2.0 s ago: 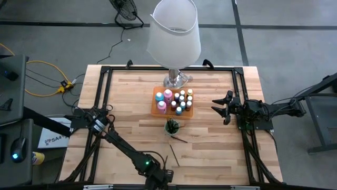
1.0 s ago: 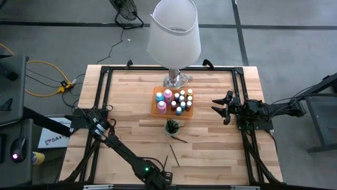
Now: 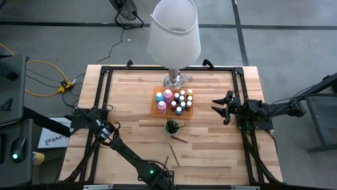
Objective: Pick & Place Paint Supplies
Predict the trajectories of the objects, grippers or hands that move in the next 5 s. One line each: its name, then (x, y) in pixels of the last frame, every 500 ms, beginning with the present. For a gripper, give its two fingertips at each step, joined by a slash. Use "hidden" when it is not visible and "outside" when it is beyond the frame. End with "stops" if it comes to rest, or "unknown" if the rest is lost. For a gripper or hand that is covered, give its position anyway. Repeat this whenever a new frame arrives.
short dark paintbrush: (164, 166) (160, 165) (158, 164) (160, 163) hidden hidden hidden (173, 124) stops
robot's left gripper: (158, 178)/(152, 177) (153, 177)/(153, 177) (155, 178)/(155, 178) (163, 175)/(163, 175) (173, 172)/(173, 172) (188, 153)/(188, 153) (191, 125)/(191, 125) (176, 118)/(176, 118) (173, 121)/(173, 121) (173, 118)/(172, 123) (172, 118)/(171, 124)

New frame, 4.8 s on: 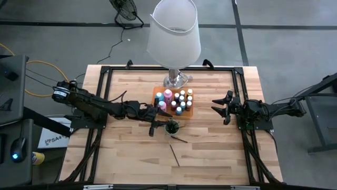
long thin paintbrush: (174, 154) (174, 154) (174, 154) (174, 154) (174, 154) (174, 154) hidden hidden hidden (187, 145) (186, 142)
robot's left gripper: (173, 117)/(172, 123) (175, 119)/(174, 125) (177, 132)/(175, 138) (171, 140)/(171, 146) (165, 152)/(162, 158) (171, 157)/(167, 160) (173, 152)/(169, 154) (175, 150)/(170, 153) (176, 152)/(173, 153) (175, 152)/(172, 153) (179, 151)/(176, 154)

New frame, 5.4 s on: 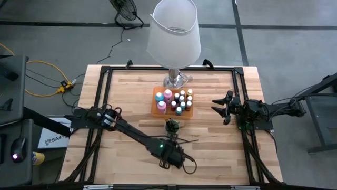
short dark paintbrush: (172, 126) (172, 126) (173, 126) (176, 125) (178, 125) stops
green cup of brushes: (172, 128) (172, 128) (174, 128) (177, 126) stops
robot's left gripper: (174, 146)/(173, 150) (172, 141)/(172, 145) (174, 141)/(174, 144) (172, 141)/(173, 144) (173, 140)/(173, 144) (171, 139)/(171, 143) (167, 141)/(168, 144) (163, 138)/(163, 141) (166, 133)/(166, 136) stops

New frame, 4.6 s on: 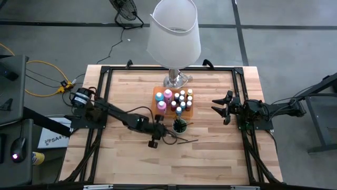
thick dark paintbrush: (177, 138) (177, 138) (177, 138) (177, 138) (177, 138) (177, 138) (177, 139) (171, 141) (167, 139) (165, 137) (168, 130)
robot's left gripper: (166, 132)/(165, 135) (167, 132)/(166, 136) (167, 133)/(166, 136) (166, 134)/(166, 137) (164, 134)/(164, 138) (163, 137)/(163, 137) (162, 138)/(162, 138) (159, 138)/(159, 138) (155, 136)/(155, 136) (150, 136)/(150, 136) (153, 132)/(153, 132)

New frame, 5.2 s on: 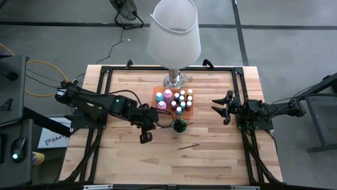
thick dark paintbrush: (169, 127) (173, 125) (172, 123) (172, 122) (172, 122) (172, 122) (172, 123) (171, 124) (171, 125) (173, 126) (176, 127)
robot's left gripper: (155, 128)/(155, 128) (159, 127)/(159, 127) (161, 124)/(161, 124) (160, 124)/(160, 124) (159, 123)/(159, 123) (158, 124)/(158, 124) (158, 124)/(158, 124) (158, 125)/(158, 125) (156, 115)/(158, 119) (152, 105)/(154, 110) (153, 105)/(155, 110)
robot's right gripper: (211, 107)/(212, 101) (213, 109)/(211, 106) (214, 104)/(212, 99) (188, 117)/(188, 111) (173, 127)/(173, 120) (168, 125)/(168, 119) (166, 124)/(166, 121) (166, 125)/(165, 125) (168, 122)/(168, 121) (178, 115)/(178, 115) (176, 115)/(176, 115)

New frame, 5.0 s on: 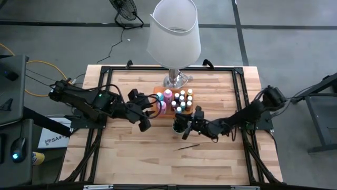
robot's right gripper: (176, 115)/(176, 115) (175, 116)/(176, 115) (175, 114)/(175, 113) (174, 116)/(175, 114) (174, 115)/(176, 112) (187, 131)/(187, 127) (204, 145)/(203, 141) (203, 148)/(202, 144) (199, 148)/(198, 144) stops

